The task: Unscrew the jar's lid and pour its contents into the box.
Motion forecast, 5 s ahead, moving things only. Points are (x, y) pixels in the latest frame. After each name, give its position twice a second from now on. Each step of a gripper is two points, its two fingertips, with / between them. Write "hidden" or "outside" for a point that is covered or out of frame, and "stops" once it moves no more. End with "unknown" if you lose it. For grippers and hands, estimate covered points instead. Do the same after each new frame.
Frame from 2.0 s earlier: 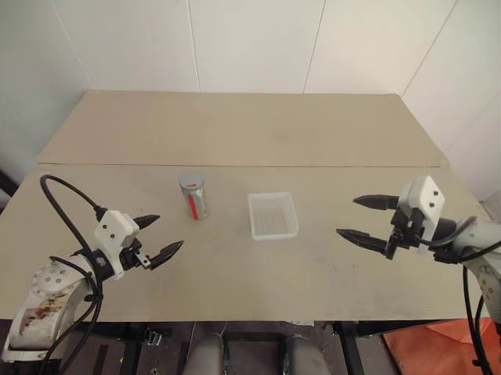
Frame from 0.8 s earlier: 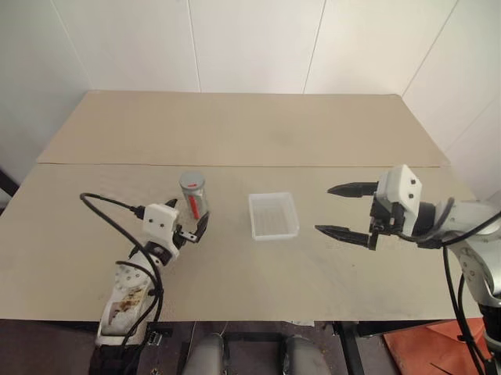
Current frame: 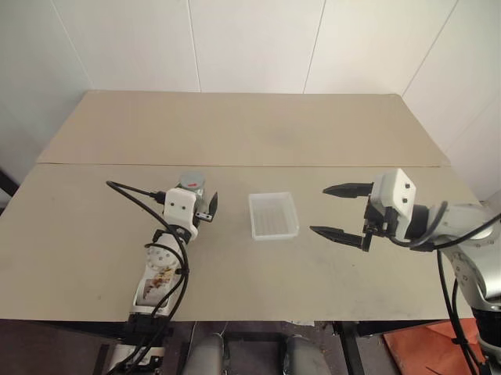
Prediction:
silver jar with red stripe: (196, 199) (203, 196) (222, 187) (247, 189) (247, 189) (246, 191) (242, 191) (239, 191) (242, 192) (224, 188) (229, 187)
gray lid with red mark: (192, 181) (200, 179) (219, 162) (245, 164) (246, 164) (244, 166) (241, 166) (237, 166) (241, 166) (221, 162) (227, 160)
left gripper: (182, 184)/(217, 191) (190, 184)/(213, 186) (224, 170)/(237, 182) (248, 173)/(258, 191) (249, 174)/(259, 192) (248, 175)/(259, 192) (246, 175)/(254, 192) (243, 174)/(250, 191) (247, 174)/(255, 192) (231, 170)/(238, 189) (236, 169)/(243, 188)
right gripper: (322, 191)/(309, 227) (324, 184)/(309, 221) (249, 136)/(231, 173) (236, 142)/(218, 173) (238, 146)/(221, 174) (234, 151)/(224, 175) (236, 145)/(224, 177) (237, 139)/(225, 179) (233, 144)/(215, 173) (282, 131)/(265, 155) (267, 135)/(250, 163)

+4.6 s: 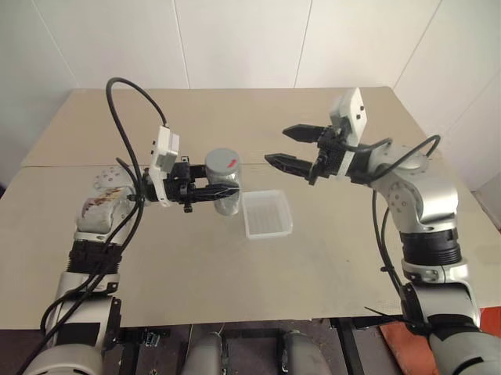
silver jar with red stripe: (225, 188) (230, 186) (235, 184) (236, 185) (243, 187) (237, 185) (235, 186) (236, 186) (230, 185) (224, 181) (238, 174)
gray lid with red mark: (222, 162) (228, 160) (234, 159) (234, 159) (241, 160) (235, 160) (233, 160) (234, 161) (264, 146) (317, 186) (340, 221)
left gripper: (233, 170)/(240, 189) (237, 169)/(244, 187) (241, 167)/(249, 186) (241, 168)/(249, 187) (247, 170)/(254, 188) (242, 168)/(249, 187) (241, 168)/(248, 187) (242, 169)/(249, 187) (236, 171)/(245, 187) (229, 169)/(238, 184) (245, 168)/(254, 178)
right gripper: (282, 132)/(264, 156) (263, 136)/(247, 164) (244, 141)/(229, 173) (250, 134)/(233, 165) (233, 136)/(215, 167) (244, 140)/(226, 172) (249, 143)/(231, 177) (235, 147)/(222, 175) (261, 136)/(250, 155) (313, 178)/(302, 190) (327, 202)/(314, 215)

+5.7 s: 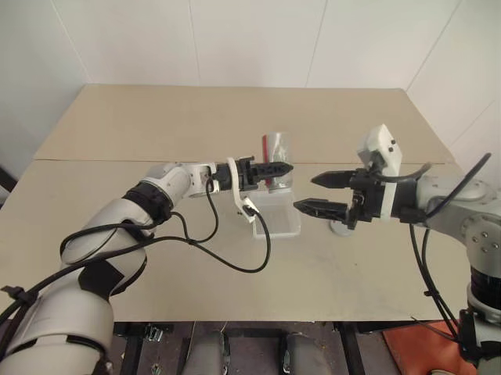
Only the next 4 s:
silver jar with red stripe: (277, 162) (259, 155) (236, 147) (255, 141) (276, 158) (256, 160) (225, 162) (214, 183) (213, 184)
left gripper: (288, 170)/(294, 167) (261, 157)/(273, 157) (228, 141)/(248, 146) (256, 138)/(270, 138) (284, 162)/(292, 160) (258, 160)/(270, 166) (218, 154)/(237, 162) (197, 179)/(221, 188) (172, 195)/(198, 216)
right gripper: (310, 180)/(293, 204) (313, 185)/(296, 208) (316, 187)/(298, 209) (316, 184)/(298, 207) (319, 178)/(299, 203) (322, 171)/(301, 195) (325, 165)/(303, 186) (328, 167)/(306, 187) (337, 177)/(315, 199)

